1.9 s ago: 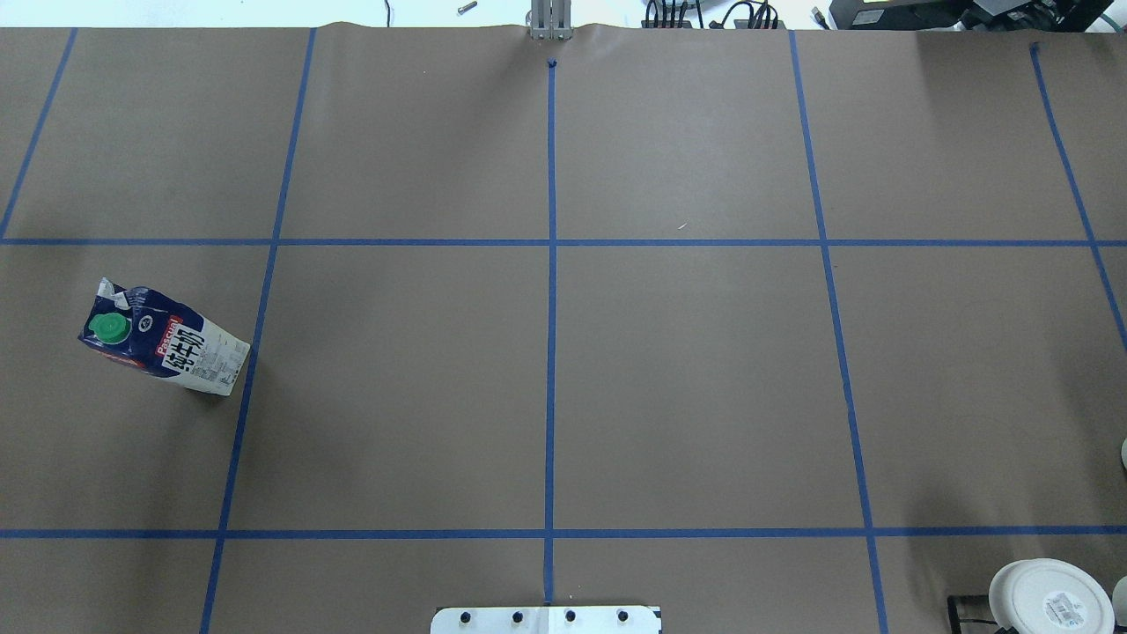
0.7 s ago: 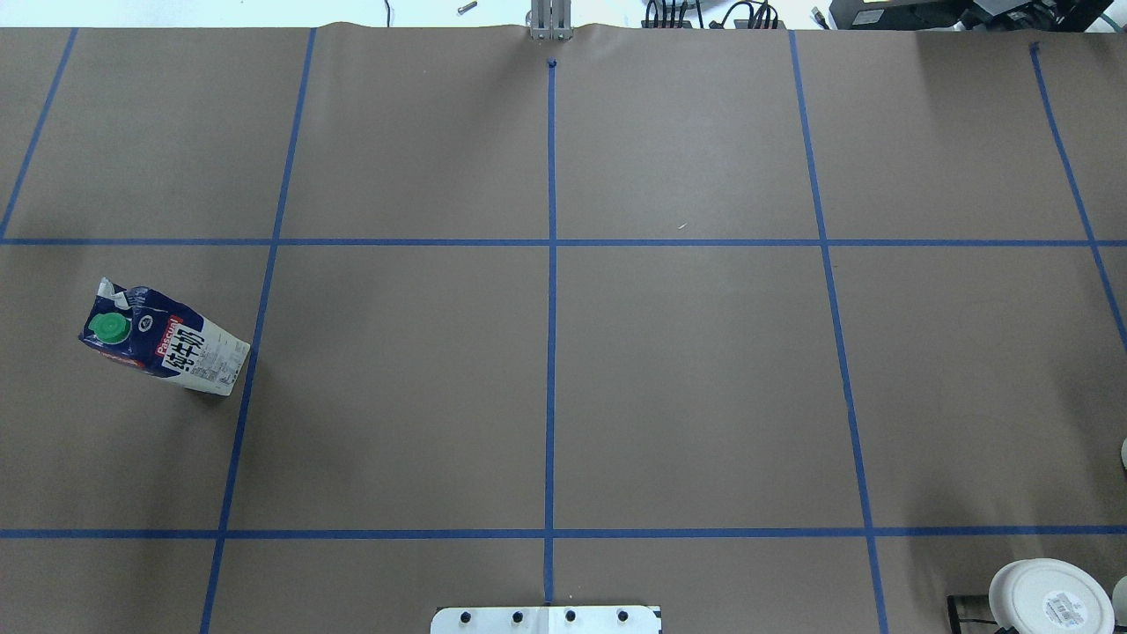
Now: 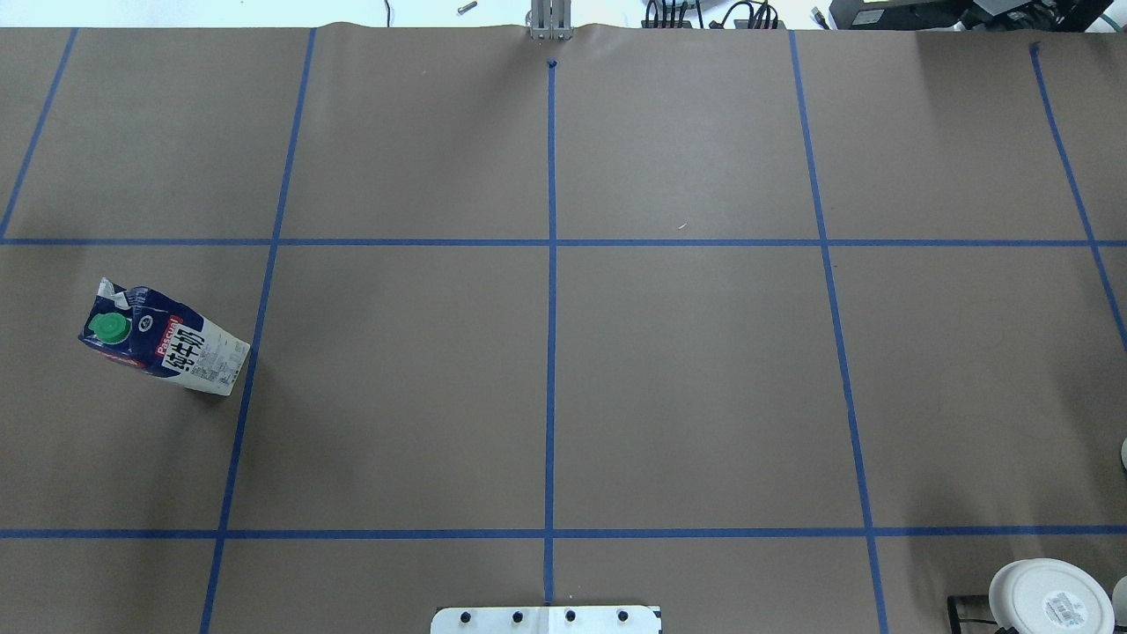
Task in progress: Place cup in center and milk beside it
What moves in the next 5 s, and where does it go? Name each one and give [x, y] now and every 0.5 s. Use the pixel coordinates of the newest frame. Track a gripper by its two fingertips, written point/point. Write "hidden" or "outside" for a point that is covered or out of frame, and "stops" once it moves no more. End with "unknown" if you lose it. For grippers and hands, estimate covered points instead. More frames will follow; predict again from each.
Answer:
white mug: [1125, 456] [1120, 445] [1108, 389] [1043, 217] [824, 122] [642, 142] [569, 190] [563, 213] [566, 220] [572, 224] [574, 225]
robot's right gripper: outside outside outside [1109, 198]/[1111, 198] [864, 114]/[867, 114] [665, 140]/[668, 141] [608, 190]/[611, 191] [597, 214]/[600, 215] [598, 223]/[610, 227] [583, 198]/[642, 218] [667, 164]/[732, 190]

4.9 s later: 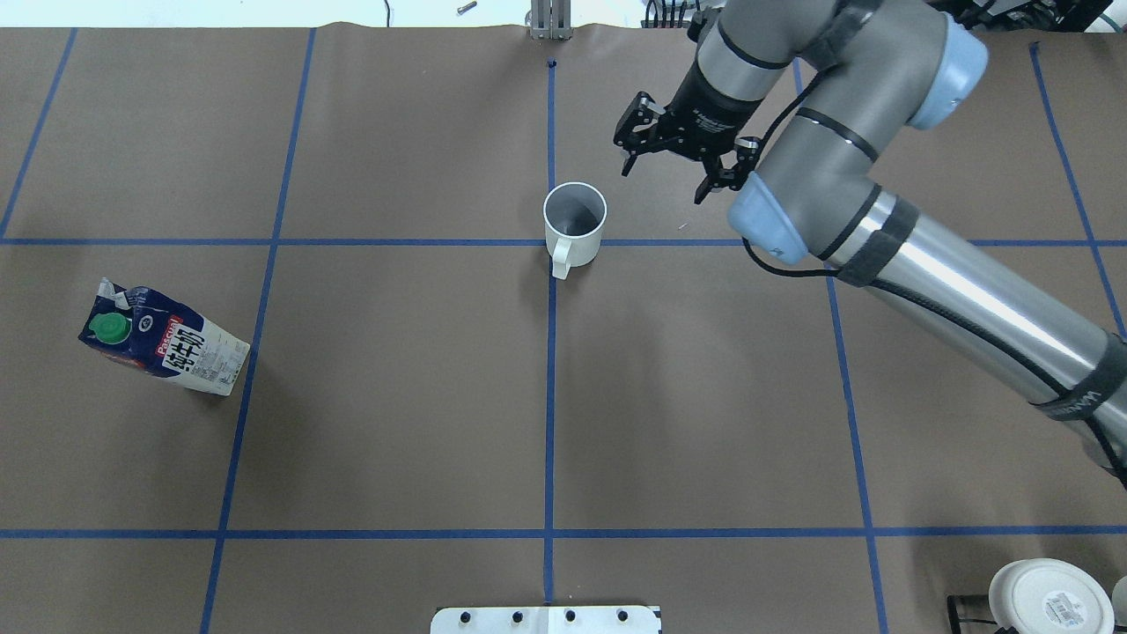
blue and white milk carton: [166, 338] [166, 338] [166, 338] [166, 338] [166, 338] [166, 338] [167, 340] [164, 330] [247, 268] [374, 215] [457, 200]
robot's left gripper: outside outside/[36, 204] [77, 275]/[153, 291] [78, 298]/[152, 319] [85, 304]/[158, 325] [101, 309]/[170, 330] [114, 324]/[173, 343] [116, 319]/[154, 327] [199, 241]/[243, 245] [342, 179]/[381, 175] [442, 176]/[479, 170]
robot's right gripper: [633, 172]/[697, 197] [756, 154]/[821, 177] [832, 159]/[898, 175] [840, 170]/[906, 187] [836, 176]/[903, 191] stops

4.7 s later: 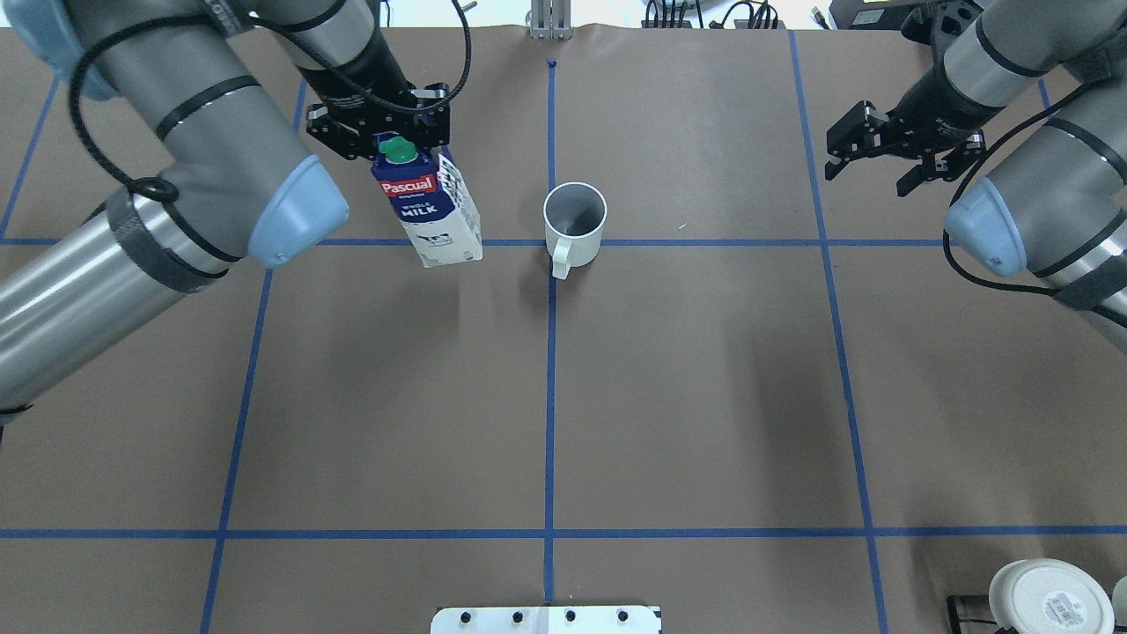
blue and white milk carton: [430, 201] [478, 200] [507, 206] stops
robot's left gripper: [398, 172]/[436, 167] [462, 174]/[498, 168] [476, 182]/[512, 176] [471, 189]/[541, 179] [392, 148]/[470, 135] [189, 154]/[268, 151] [28, 181]/[103, 184] outside outside outside outside
robot's right gripper: [831, 176]/[898, 191] [832, 174]/[900, 188] [829, 176]/[897, 189] [831, 176]/[899, 189] [846, 174]/[915, 185] [887, 173]/[956, 183] [1013, 155]/[1083, 156] outside outside outside outside

